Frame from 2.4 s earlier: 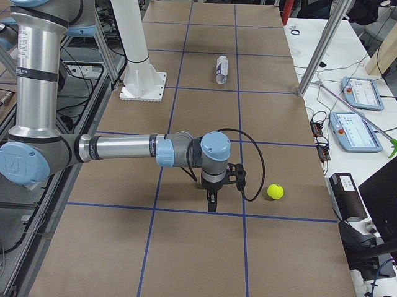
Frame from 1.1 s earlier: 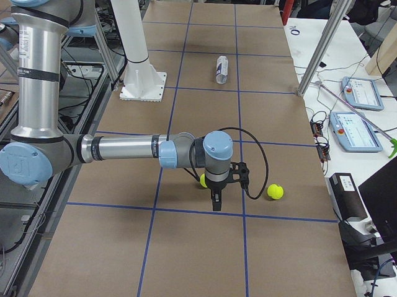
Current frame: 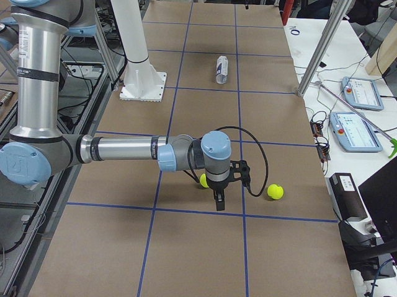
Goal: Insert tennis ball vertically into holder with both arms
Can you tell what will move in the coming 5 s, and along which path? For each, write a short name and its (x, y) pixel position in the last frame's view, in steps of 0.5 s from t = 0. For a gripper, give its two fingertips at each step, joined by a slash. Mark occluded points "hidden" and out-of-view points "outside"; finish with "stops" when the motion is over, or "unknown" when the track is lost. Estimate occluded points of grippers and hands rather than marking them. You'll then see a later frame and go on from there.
robot's left gripper: (250, 5)/(245, 11) (256, 20)/(249, 25) (256, 39)/(245, 42) (252, 47)/(239, 49) (242, 56)/(228, 57) (237, 65)/(223, 66) (232, 71)/(219, 72) (228, 75)/(215, 76) (224, 78)/(211, 79) stops

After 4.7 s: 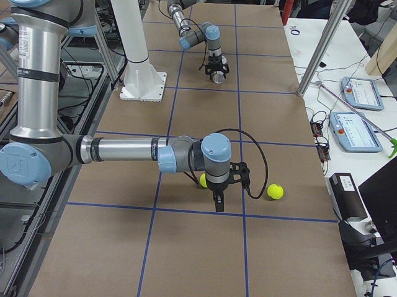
clear tennis ball can: (220, 69) (220, 69) (220, 69) (219, 67) (218, 66) (217, 63) (214, 59) (215, 58) (218, 64) (220, 69) (221, 72)
robot's left gripper: (223, 80)/(210, 81) (223, 80)/(211, 81) (223, 80)/(211, 81) (223, 81)/(213, 81) (223, 77)/(213, 78) (223, 68)/(211, 70) (221, 60)/(209, 62) (222, 54)/(209, 55) (226, 54)/(213, 56) (228, 57)/(216, 59) (230, 64)/(219, 66)

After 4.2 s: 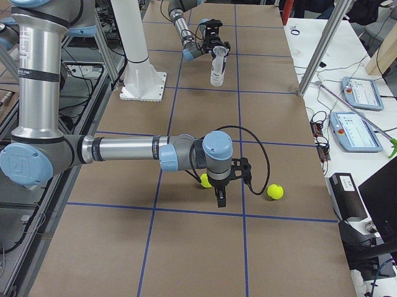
clear tennis ball can: (218, 66) (220, 70) (222, 73) (223, 76) stops
robot's left gripper: (226, 56)/(213, 57) (229, 59)/(217, 61) (231, 65)/(219, 68) stops
robot's right gripper: (218, 182)/(221, 203) (218, 181)/(222, 202) (218, 181)/(222, 202) (218, 180)/(222, 202) (221, 176)/(223, 197) (224, 163)/(222, 182) (216, 163)/(212, 181) (213, 167)/(210, 184) (212, 168)/(210, 186) (208, 172)/(206, 188) (209, 175)/(207, 187)

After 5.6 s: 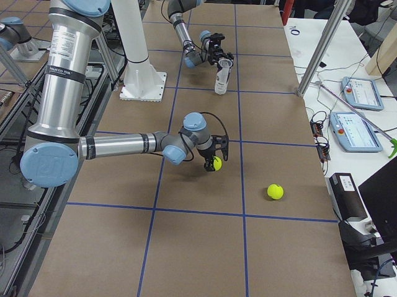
yellow tennis ball: (214, 163) (221, 148) (229, 132) (234, 113) (238, 92) (239, 74) (237, 60) (233, 55) (230, 53) (226, 55) (224, 58)
robot's left gripper: (231, 67)/(219, 69) (231, 67)/(219, 69) (231, 67)/(219, 70) (230, 68)/(218, 70) (231, 69)/(218, 72) (230, 70)/(217, 73) stops
robot's right gripper: (215, 159)/(214, 170) (222, 144)/(221, 155) (228, 129)/(227, 141) (235, 106)/(233, 117) (240, 86)/(237, 96) (240, 70)/(237, 80) (237, 55)/(233, 65) (235, 48)/(231, 57) (233, 48)/(228, 56) (227, 53)/(223, 60) (225, 56)/(221, 63)

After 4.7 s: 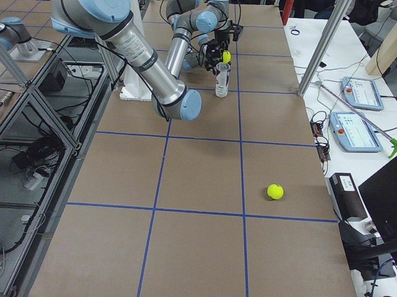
yellow tennis ball: (225, 57) (224, 58) (224, 59) (225, 72) (225, 84) (226, 91) stops
robot's right gripper: (226, 55)/(221, 62) (225, 56)/(221, 63) (225, 57)/(221, 65) (225, 58)/(221, 66) (226, 55)/(220, 65) (226, 56)/(221, 66) (232, 61)/(228, 71) (241, 70)/(239, 81) (251, 90)/(252, 103) (267, 114)/(270, 128) (279, 144)/(285, 160)

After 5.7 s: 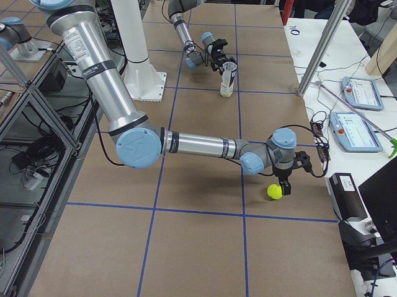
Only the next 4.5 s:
yellow tennis ball: (275, 192) (276, 191) (276, 191) (275, 186) (270, 156) (265, 125) (257, 95) (241, 69) (235, 59) (232, 53)
robot's right gripper: (278, 176)/(284, 193) (274, 183)/(279, 199) (273, 187)/(278, 202) (275, 186)/(278, 196) (279, 163)/(282, 174) (274, 128)/(275, 139) (255, 90)/(253, 101) (241, 66)/(237, 75) (234, 52)/(230, 60) (234, 54)/(230, 62)

